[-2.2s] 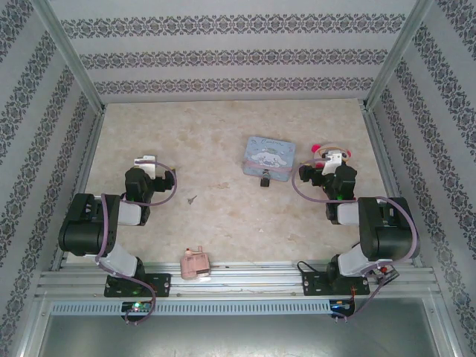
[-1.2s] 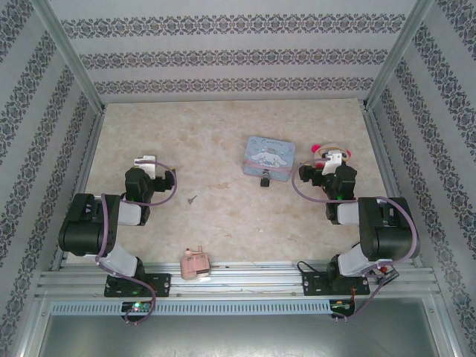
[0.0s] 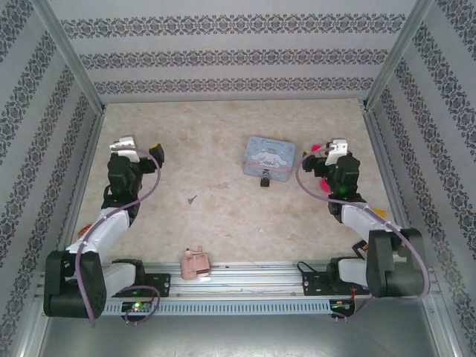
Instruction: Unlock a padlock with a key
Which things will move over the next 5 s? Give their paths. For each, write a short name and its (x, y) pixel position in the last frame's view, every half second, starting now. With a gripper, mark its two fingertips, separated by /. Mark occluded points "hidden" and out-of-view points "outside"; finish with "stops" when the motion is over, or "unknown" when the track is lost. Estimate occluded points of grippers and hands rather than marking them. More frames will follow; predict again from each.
light blue cartoon tin box: (269, 158) (269, 158) (269, 158) (268, 158) (258, 157) (239, 159) (226, 159) stops
small black padlock: (265, 181) (265, 181) (265, 181) (265, 181) (261, 180) (245, 181) (232, 182) stops
robot's left gripper: (129, 146)/(156, 142) (155, 151)/(175, 141) (214, 149)/(234, 146) (238, 150)/(252, 148) (240, 154)/(248, 153) (212, 165)/(218, 163) (204, 162)/(212, 158) (198, 154)/(211, 148) (182, 181)/(192, 178) (184, 197)/(191, 196) (187, 201)/(192, 200)
robot's right gripper: (309, 151)/(336, 151) (297, 143)/(324, 147) (283, 154)/(305, 161) (279, 160)/(297, 166) (269, 154)/(283, 158) (241, 158)/(254, 160) (233, 154)/(247, 156) (230, 155)/(253, 157) (247, 163)/(273, 162) (256, 167)/(283, 166) (255, 165)/(283, 165)

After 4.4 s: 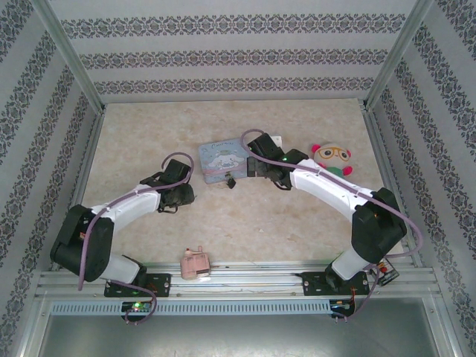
small silver key: (192, 199) hidden hidden hidden hidden hidden hidden hidden (226, 204) hidden hidden
robot's left gripper: (182, 196)/(190, 194) (186, 201)/(192, 199) (188, 198)/(188, 198) (194, 191)/(194, 191) (196, 184)/(196, 184) (216, 197)/(216, 197) (226, 206)/(231, 209) (243, 199)/(257, 207) (180, 182)/(207, 179) (159, 186)/(183, 175) (163, 184)/(186, 174)
robot's right gripper: (255, 166)/(283, 165) (256, 166)/(283, 165) (256, 165)/(283, 164) (259, 169)/(286, 173) (270, 179)/(296, 187) (292, 187)/(318, 198) (298, 188)/(324, 199) (297, 191)/(323, 201) (251, 205)/(279, 206) (214, 199)/(238, 198) (221, 203)/(235, 202)

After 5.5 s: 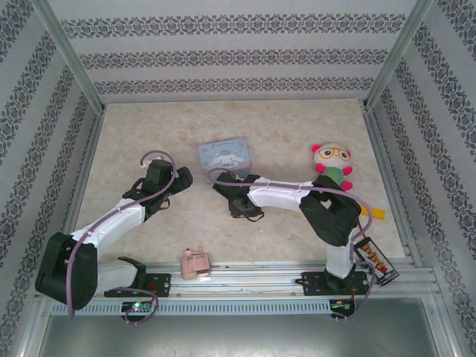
small silver key: hidden hidden hidden hidden hidden (237, 190) (241, 185) (245, 178) (245, 178) stops
robot's left gripper: (164, 183)/(186, 172) (163, 173)/(185, 163) (163, 170)/(185, 160) (168, 173)/(189, 164) (169, 174)/(190, 164) (177, 173)/(197, 166) (205, 170)/(217, 169) (229, 174)/(236, 176) (241, 177)/(244, 178) (243, 176)/(243, 176) (239, 174)/(239, 174)
robot's right gripper: (240, 212)/(249, 211) (246, 203)/(258, 203) (239, 204)/(248, 204) (237, 203)/(245, 203) (241, 205)/(242, 205) (243, 197)/(243, 197) (249, 183)/(249, 183) (247, 180)/(247, 180) (247, 181)/(247, 182) (246, 181)/(247, 181) (251, 178)/(258, 179)

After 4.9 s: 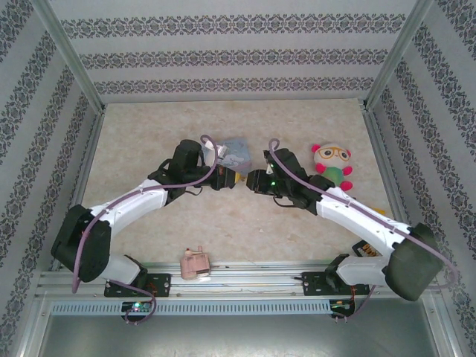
robot's right gripper: (248, 180)/(254, 181) (256, 179)/(262, 179) (247, 178)/(250, 176) (243, 180)/(246, 178) (239, 185)/(241, 183) (239, 184)/(241, 182) (239, 183)/(240, 183) (240, 183)/(241, 181) (238, 180)/(239, 178) (241, 179)/(242, 177) (241, 178)/(242, 176)

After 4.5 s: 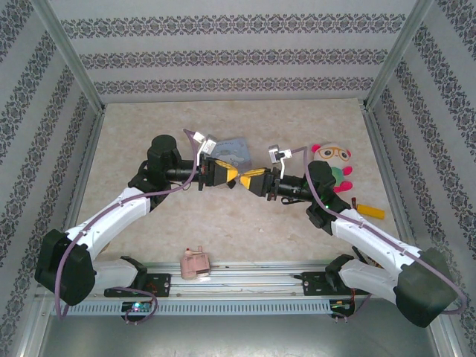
small silver key: (239, 175) (239, 174) (239, 173) (239, 172) (247, 173) (260, 185) (266, 187) (271, 186) (276, 185) stops
robot's left gripper: (237, 173)/(237, 173) (237, 172)/(237, 172) (236, 170)/(236, 170) (236, 170)/(236, 170) (219, 151)/(227, 160) (208, 170)/(230, 170) (208, 192)/(230, 190) (218, 185)/(239, 181) (215, 182)/(234, 179) (212, 186)/(230, 185) (223, 178)/(238, 178)
robot's right gripper: (241, 179)/(242, 177) (241, 178)/(242, 176) (241, 177)/(242, 175) (241, 176)/(241, 176) (250, 177)/(251, 177) (263, 191)/(264, 191) (274, 195)/(274, 195) (280, 191)/(281, 191) stops

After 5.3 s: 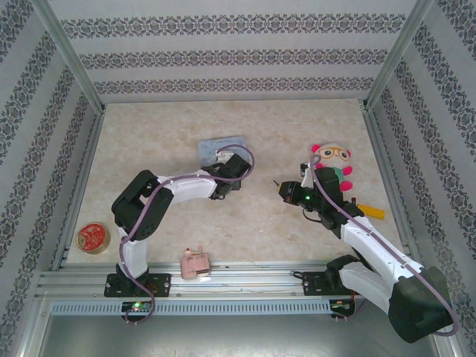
light blue cartoon tin box: (223, 156) (223, 154) (223, 152) (223, 152) (223, 151) (223, 150) (223, 150) (225, 156) (228, 161) (230, 163) (232, 165)
small silver key: (276, 183) (276, 183) (275, 182) (275, 181) (274, 181) (274, 180) (274, 181) (270, 192) hidden hidden hidden
robot's left gripper: (220, 176)/(235, 176) (219, 176)/(232, 176) (220, 172)/(232, 173) (221, 172)/(233, 173) (221, 170)/(232, 171) (221, 171)/(232, 171) (223, 171)/(230, 171) (228, 176)/(235, 176) (235, 188)/(242, 186) (240, 190)/(245, 186) (241, 190)/(247, 187)
robot's right gripper: (279, 188)/(279, 188) (279, 188)/(279, 188) (278, 187)/(278, 187) (277, 186)/(277, 186) (277, 185)/(277, 185) (277, 185)/(277, 185) (277, 185)/(277, 185) (274, 195)/(274, 195) (266, 213)/(267, 213) (253, 209)/(254, 209) (249, 205)/(249, 205)

